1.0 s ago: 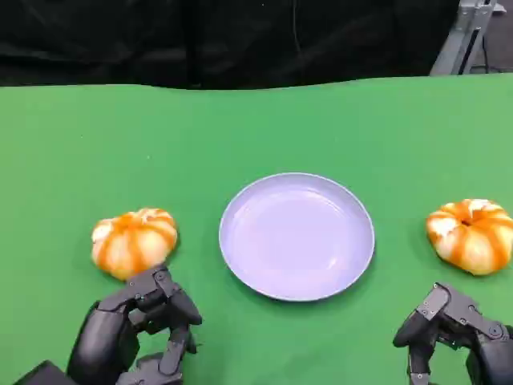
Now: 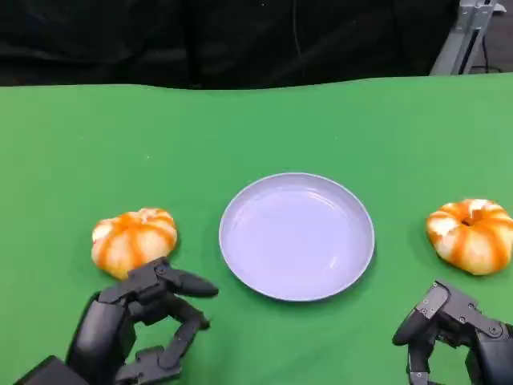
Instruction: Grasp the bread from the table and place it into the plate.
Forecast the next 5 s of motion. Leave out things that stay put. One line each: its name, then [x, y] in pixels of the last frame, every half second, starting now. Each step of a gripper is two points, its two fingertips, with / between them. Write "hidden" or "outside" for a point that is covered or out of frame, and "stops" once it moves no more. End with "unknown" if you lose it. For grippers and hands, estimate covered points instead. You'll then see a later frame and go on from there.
round striped bread: [134, 243] [134, 243] [134, 243] [134, 243] [138, 243] [140, 240] [164, 214] [188, 189] [253, 193] [274, 217] [276, 226]
left gripper: [206, 325]/[216, 291] [182, 301]/[190, 233] [159, 275]/[166, 191] [155, 273]/[163, 208] [166, 262]/[168, 209] [171, 257]/[172, 209] [189, 237]/[193, 195] [208, 216]/[214, 180] [269, 220]/[280, 186] [273, 247]/[307, 196] [266, 251]/[317, 176]

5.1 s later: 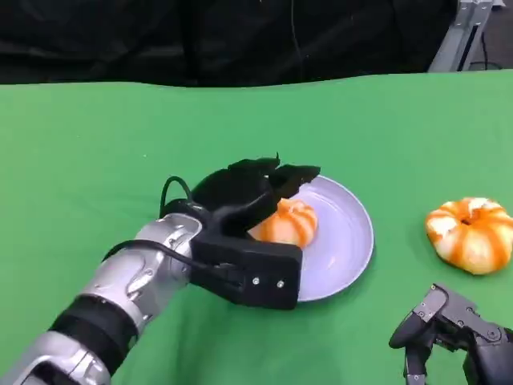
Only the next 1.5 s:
left gripper: [265, 250]/[319, 171] [237, 279]/[278, 219] [210, 309]/[238, 267] [183, 338]/[197, 315]

